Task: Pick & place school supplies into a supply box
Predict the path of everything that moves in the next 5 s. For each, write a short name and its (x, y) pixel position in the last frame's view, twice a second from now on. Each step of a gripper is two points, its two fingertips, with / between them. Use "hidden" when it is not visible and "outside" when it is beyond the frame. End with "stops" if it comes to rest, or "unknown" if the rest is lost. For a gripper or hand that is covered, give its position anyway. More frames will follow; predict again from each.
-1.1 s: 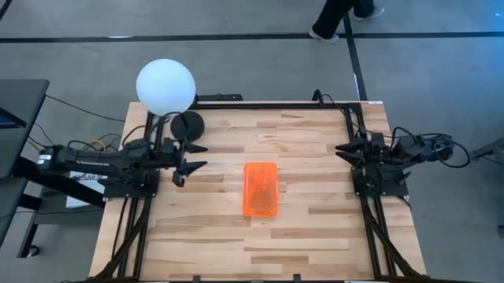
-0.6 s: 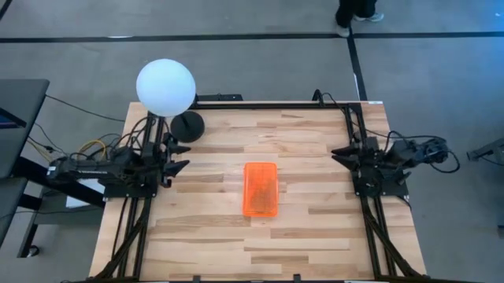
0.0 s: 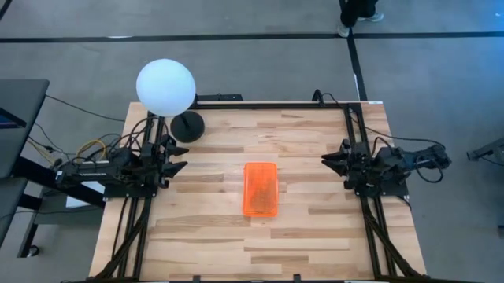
robot's left gripper: (189, 150)/(187, 162) (191, 151)/(189, 162) (196, 155)/(194, 165) (197, 161)/(195, 171) (197, 165)/(195, 176) stops

